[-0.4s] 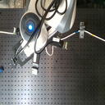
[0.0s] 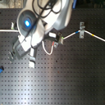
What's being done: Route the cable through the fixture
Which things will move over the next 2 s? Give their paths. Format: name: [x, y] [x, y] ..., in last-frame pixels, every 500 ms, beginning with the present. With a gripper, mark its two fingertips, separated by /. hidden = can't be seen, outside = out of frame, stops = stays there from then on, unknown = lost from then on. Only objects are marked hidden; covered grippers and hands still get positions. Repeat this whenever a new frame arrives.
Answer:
white cable with colored bands: [53, 44] [51, 43] [51, 42] [50, 41] [50, 41]
robot's right gripper: [40, 37]/[41, 36] [35, 30]/[36, 29] [33, 28]/[33, 27] [31, 26]/[31, 25] [29, 25]/[30, 24]

